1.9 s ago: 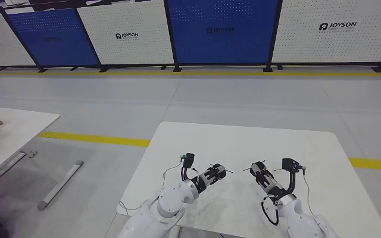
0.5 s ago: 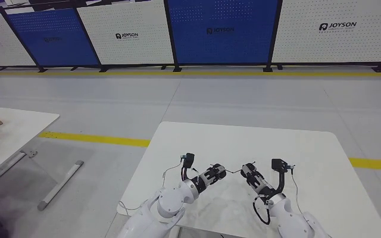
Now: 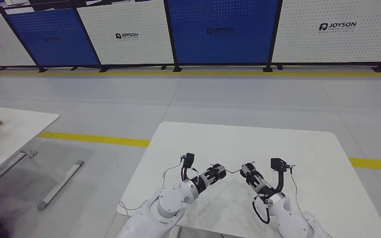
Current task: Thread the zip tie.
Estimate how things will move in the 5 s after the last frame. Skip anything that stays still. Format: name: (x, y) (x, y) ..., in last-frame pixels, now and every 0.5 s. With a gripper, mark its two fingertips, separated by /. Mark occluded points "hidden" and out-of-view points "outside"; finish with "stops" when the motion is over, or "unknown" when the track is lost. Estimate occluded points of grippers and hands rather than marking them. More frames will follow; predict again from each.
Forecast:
black zip tie: (243, 167) (244, 167) (244, 168) (249, 169) (253, 171) (254, 172) (253, 172) (250, 171) (247, 170) (246, 169) (244, 170)
right gripper: (243, 166)/(245, 168) (243, 166)/(245, 168) (243, 166)/(245, 168) (248, 168)/(249, 170) (252, 170)/(254, 172) (254, 171)/(255, 173) (253, 171)/(254, 172) (248, 170)/(250, 172) (247, 168)/(248, 170) (246, 168)/(247, 170) (243, 169)/(245, 170)

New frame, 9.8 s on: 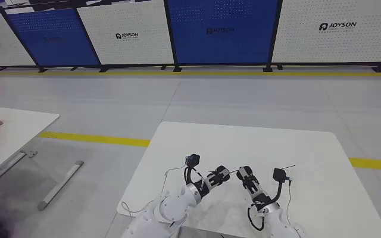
black zip tie: (219, 171) (220, 170) (221, 169) (220, 164) (222, 162) (222, 162) (222, 162) (224, 164) (225, 165) stops
black zip tie: (238, 170) (239, 170) (239, 170) (237, 163) (238, 159) (239, 158) (239, 159) (241, 161) stops
left gripper: (228, 171)/(227, 173) (226, 169)/(225, 171) (224, 168)/(223, 170) (222, 163)/(221, 165) (222, 161)/(221, 163) (222, 161)/(221, 162) (223, 161)/(222, 163) (224, 162)/(223, 164) (226, 164)/(225, 166) stops
right gripper: (240, 168)/(242, 170) (242, 168)/(243, 170) (243, 168)/(244, 170) (241, 167)/(252, 171) (237, 168)/(259, 171) (233, 171)/(259, 171) (230, 172)/(255, 170) (230, 169)/(251, 167) (230, 167)/(247, 165) (231, 167)/(241, 165) (233, 168)/(238, 166)

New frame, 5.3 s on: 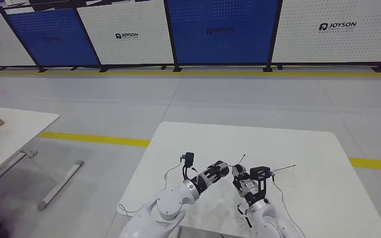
black zip tie: (226, 165) (225, 164) (226, 165) (227, 166) (227, 165) (226, 164) (227, 162) (229, 162) (230, 162) (227, 160) (221, 156)
black zip tie: (239, 163) (241, 163) (242, 164) (241, 165) (238, 164) (238, 164) (236, 166) (236, 166) (236, 167) (233, 165) (227, 162)
left gripper: (226, 164)/(225, 166) (225, 163)/(224, 165) (226, 164)/(224, 166) (226, 165)/(225, 167) (226, 165)/(225, 166) (226, 163)/(225, 165) (228, 162)/(226, 164) (230, 161)/(229, 163) (231, 161)/(230, 163) (228, 159)/(227, 161) (220, 156)/(219, 158)
right gripper: (233, 167)/(237, 166) (231, 167)/(238, 166) (231, 167)/(238, 166) (232, 168)/(238, 166) (233, 167)/(236, 166) (232, 167)/(236, 166) (232, 167)/(236, 165) (233, 167)/(236, 165) (233, 167)/(237, 165) (232, 167)/(243, 165) (237, 167)/(256, 166)

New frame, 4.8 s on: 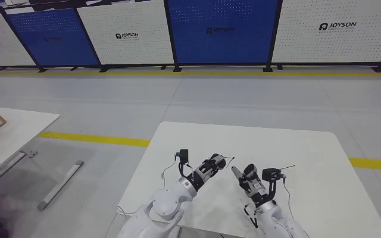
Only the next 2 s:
black zip tie: (223, 157) (217, 156) (211, 154) (204, 153) (196, 152)
black zip tie: (230, 162) (223, 161) (216, 159) (209, 158) (202, 156)
left gripper: (223, 156)/(221, 158) (217, 155)/(216, 157) (210, 154)/(209, 155) (204, 153)/(203, 154) (197, 152)/(196, 153)
right gripper: (232, 167)/(251, 165) (244, 166)/(264, 167) (260, 164)/(276, 168) (281, 162)/(287, 170) (302, 159)/(298, 171)

